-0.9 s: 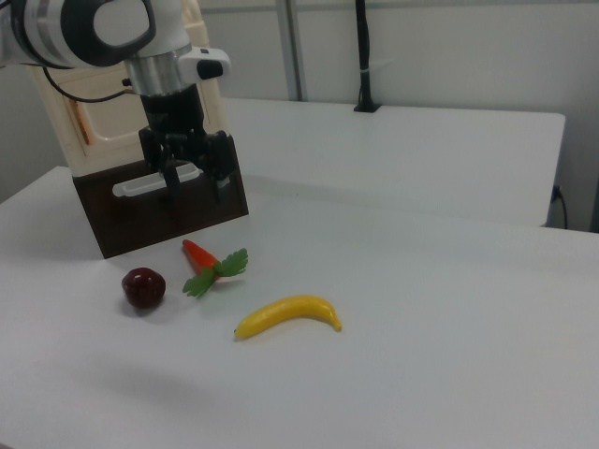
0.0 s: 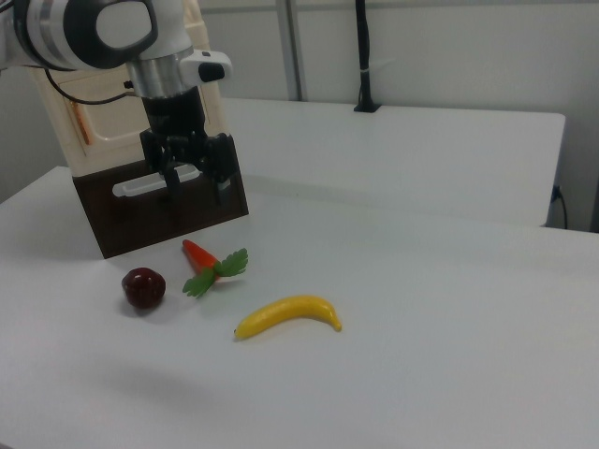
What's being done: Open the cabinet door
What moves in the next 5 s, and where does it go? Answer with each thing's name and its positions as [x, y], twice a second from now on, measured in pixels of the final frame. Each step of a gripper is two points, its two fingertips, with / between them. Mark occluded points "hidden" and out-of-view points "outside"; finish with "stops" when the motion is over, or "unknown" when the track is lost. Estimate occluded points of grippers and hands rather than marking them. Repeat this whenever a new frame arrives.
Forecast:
gripper: [222, 202]/[179, 195] [220, 199]/[177, 192] [201, 154]/[156, 156] [157, 129]/[111, 137] [125, 114]/[79, 124] [106, 104]/[62, 115] [99, 106]/[68, 113] [85, 111]/[75, 113] [82, 113]/[75, 114] [83, 118]/[76, 119] [96, 131]/[75, 134]

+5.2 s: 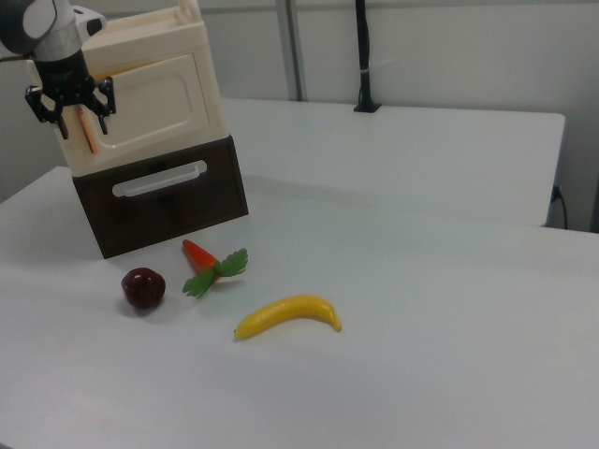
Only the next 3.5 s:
cream cabinet door with orange handle: [139, 108] [140, 108] [140, 109] [142, 110] [144, 112] [160, 115] [184, 115] [211, 112]
gripper: [104, 132]/[69, 137] [99, 115]/[46, 122] [78, 82]/[29, 92] [76, 86]/[29, 97] [81, 96]/[33, 106] [106, 102]/[57, 111] [158, 113]/[110, 124] [182, 137]/[134, 141]

